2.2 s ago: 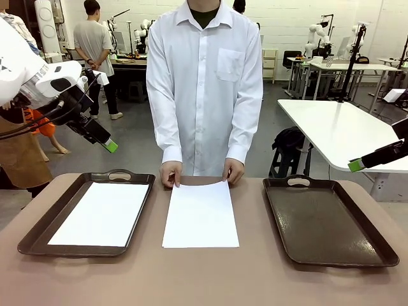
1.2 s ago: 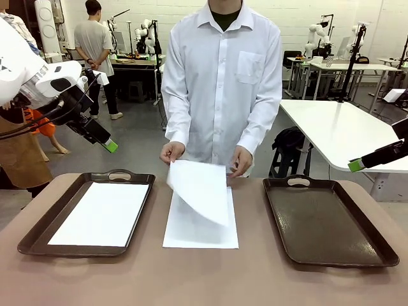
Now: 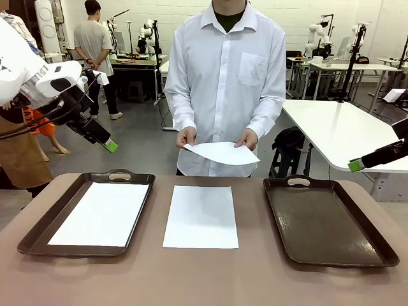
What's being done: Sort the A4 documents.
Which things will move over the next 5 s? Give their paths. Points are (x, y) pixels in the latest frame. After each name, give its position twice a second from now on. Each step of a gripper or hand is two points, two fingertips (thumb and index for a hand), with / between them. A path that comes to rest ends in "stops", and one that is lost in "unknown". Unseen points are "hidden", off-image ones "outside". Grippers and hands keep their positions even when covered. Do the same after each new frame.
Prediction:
white A4 sheet: (221, 153) (215, 151) (214, 150) (214, 151) (214, 152) (212, 153) (211, 153) (211, 152) (211, 151) stops
hand on the left: (191, 145)/(186, 149) (191, 144)/(185, 147) (129, 144)/(113, 154) (128, 146)/(113, 157) (128, 148)/(113, 160) (127, 150)/(113, 162) (126, 152)/(113, 163) stops
hand on the right: (236, 145)/(244, 149) (235, 145)/(244, 148) (237, 145)/(245, 148) (237, 145)/(245, 148) (235, 145)/(244, 148) (232, 144)/(241, 147) (231, 144)/(240, 147) (231, 143)/(240, 146) (230, 141)/(240, 145) stops
robot's left gripper: (114, 150)/(98, 142) (114, 150)/(98, 142) (114, 150)/(98, 142) (114, 150)/(98, 142) (114, 150)/(98, 142) (130, 148)/(115, 146) (152, 140)/(138, 148) (173, 134)/(164, 150) (185, 137)/(181, 157) (191, 134)/(189, 155) (195, 137)/(194, 152)

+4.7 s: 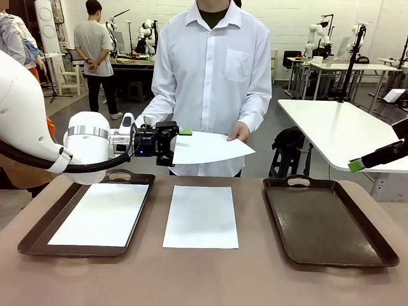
white A4 sheet: (209, 148) (210, 147) (210, 147) (210, 145) (209, 148) (209, 151) (207, 157) (203, 166) (186, 170) (156, 174) (129, 182)
hand on the right: (228, 140)/(238, 143) (228, 139)/(238, 142) (228, 138)/(238, 142) (228, 138)/(238, 142) (231, 140)/(238, 145) (233, 142)/(238, 147) (245, 152)/(238, 154) (244, 164)/(243, 167) (244, 171)/(245, 173) stops
robot's left gripper: (193, 136)/(191, 156) (196, 139)/(195, 149) (195, 144)/(195, 144) (196, 144)/(195, 144) (196, 144)/(196, 144) (196, 144)/(196, 144) (196, 144)/(196, 144) (196, 147)/(196, 147) (185, 153)/(185, 154) (148, 156)/(148, 156) (128, 163)/(128, 163)

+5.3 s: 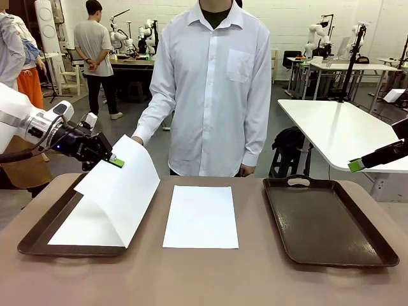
white A4 sheet: (123, 185) (115, 194) (110, 202) (105, 209) (102, 212) (102, 213) (101, 214) stops
hand on the left: (133, 154)/(118, 167) (135, 153)/(119, 166) (135, 154)/(118, 166) (135, 155)/(117, 167) (135, 156)/(117, 168) (136, 156)/(119, 167) (137, 157)/(122, 164) (139, 158)/(126, 162) (144, 161)/(133, 162) (154, 167)/(146, 168) (165, 172)/(159, 174)
robot's left gripper: (123, 167)/(123, 167) (113, 175)/(113, 176) (103, 179)/(103, 179) (100, 191)/(100, 192) (92, 197)/(92, 197) (95, 198)/(95, 198) (97, 194)/(86, 202) (91, 189)/(70, 202) (90, 189)/(66, 199) (93, 187)/(70, 199) (93, 188)/(69, 199)

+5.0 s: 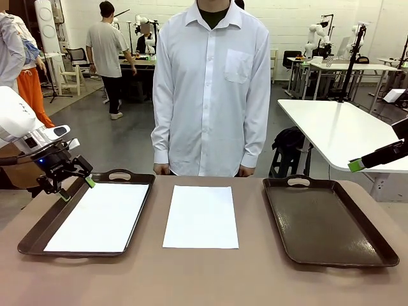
white A4 sheet: (201, 216) (201, 216) (201, 216) (201, 216) (201, 216) (201, 216) (201, 216) (201, 216) (201, 216) (200, 209) (197, 190)
hand on the left: (165, 172)/(159, 174) (166, 172)/(159, 174) (166, 172)/(159, 174) (170, 172)/(162, 174) (171, 172)/(164, 175) (168, 172)/(162, 175) (168, 172)/(161, 175) (174, 164)/(170, 169) (178, 177)/(171, 179) (178, 183)/(169, 184) (174, 169)/(166, 171)
hand on the right: (240, 173)/(242, 176) (240, 173)/(242, 176) (240, 173)/(242, 176) (238, 173)/(241, 176) (237, 173)/(240, 176) (237, 173)/(240, 176) (237, 173)/(240, 176) (234, 168)/(237, 172) (229, 175)/(234, 182) (225, 176)/(230, 184) (221, 165)/(226, 170)
robot's left gripper: (93, 188)/(69, 199) (93, 188)/(69, 199) (119, 179)/(97, 184) (118, 157)/(98, 160) (113, 144)/(96, 140) (88, 125)/(68, 122) (91, 128)/(73, 124) stops

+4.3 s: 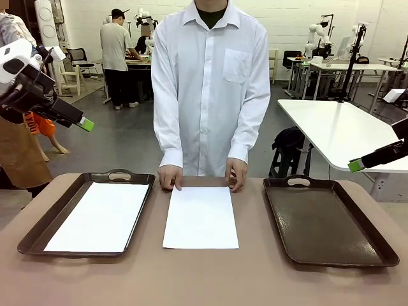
white A4 sheet: (201, 217) (198, 198) (195, 178) (196, 165) (198, 162) (195, 162) (189, 164) (183, 167) (184, 168) (187, 167) (187, 164)
hand on the left: (179, 189)/(170, 189) (175, 175)/(167, 176) (172, 161)/(165, 164) (173, 150)/(167, 154) (183, 148)/(182, 149) (187, 150)/(195, 147) (183, 150)/(191, 147) (179, 150)/(187, 147) (181, 149)/(189, 145) stops
hand on the right: (227, 181)/(232, 190) (223, 170)/(227, 176) (218, 158)/(223, 161) (218, 150)/(222, 152) (220, 148)/(225, 150) (228, 150)/(236, 153) (252, 156)/(265, 163) (277, 163)/(295, 172) (286, 164)/(307, 175) stops
robot's right gripper: (369, 163)/(350, 168) (369, 163)/(350, 168) (369, 163)/(350, 168) (369, 163)/(350, 168) (369, 163)/(350, 168) (369, 163)/(350, 168) (369, 163)/(350, 168) (369, 163)/(350, 168) (362, 166)/(343, 170) (316, 177)/(298, 171) (265, 192)/(249, 178)

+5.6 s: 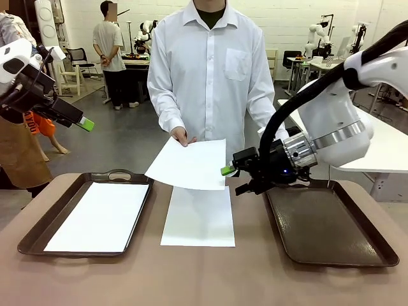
white A4 sheet: (191, 164) (193, 164) (193, 164) (194, 164) (195, 164) (195, 167) (196, 172) (202, 178) (208, 183) (211, 178) (229, 169)
hand on the left: (186, 145)/(193, 142) (187, 146)/(194, 143) (187, 146)/(194, 143) (188, 146)/(195, 143) (188, 146)/(195, 143) (188, 146)/(195, 143) (182, 149)/(185, 149) (171, 160)/(167, 164) (168, 172)/(163, 175) stops
robot's right gripper: (235, 192)/(221, 173) (228, 181)/(217, 160) (222, 177)/(214, 154) (217, 177)/(211, 158) (213, 170)/(211, 163) (211, 169)/(211, 167) (211, 167)/(211, 167) (212, 167)/(212, 166) (212, 167)/(212, 167) (212, 167)/(212, 167) (234, 155)/(234, 154)

